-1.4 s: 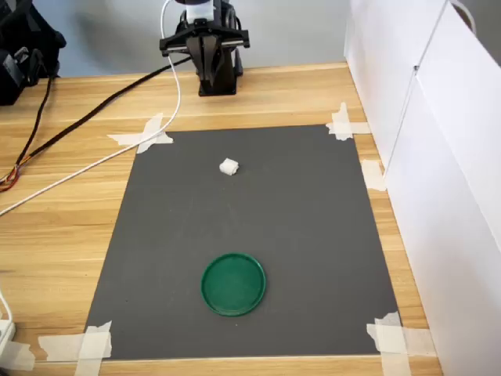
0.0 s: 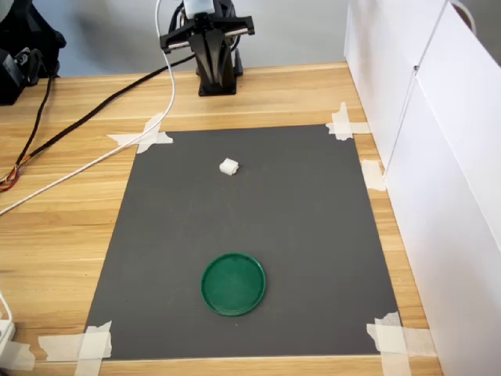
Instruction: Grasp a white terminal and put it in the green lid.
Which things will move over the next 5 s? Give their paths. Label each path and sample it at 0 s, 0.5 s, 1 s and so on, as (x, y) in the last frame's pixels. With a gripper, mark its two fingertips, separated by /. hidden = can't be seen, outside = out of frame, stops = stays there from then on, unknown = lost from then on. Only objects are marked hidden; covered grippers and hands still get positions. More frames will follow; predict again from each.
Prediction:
black robot gripper: (214, 84)/(218, 83) (221, 89)/(225, 88) (206, 100)/(211, 99) (206, 106)/(211, 104) (206, 111)/(211, 108) (212, 123)/(223, 111) (219, 135)/(236, 115) (222, 156)/(240, 133) (224, 169)/(242, 145) (221, 176)/(241, 152) (221, 175)/(240, 152)

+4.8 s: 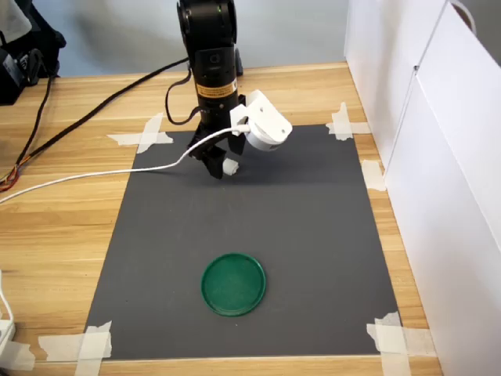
white terminal: (229, 166) (229, 166) (230, 165) (233, 172) (236, 184) (234, 227) (231, 268) (233, 277) stops
black robot gripper: (218, 178)/(238, 154) (221, 178)/(240, 155) (225, 176)/(237, 160) (228, 183)/(237, 170) (229, 198)/(241, 182) (227, 240)/(239, 222) (224, 282)/(237, 262) (221, 289)/(242, 262) (218, 288)/(244, 255) (215, 246)/(235, 224) (211, 151)/(218, 149)

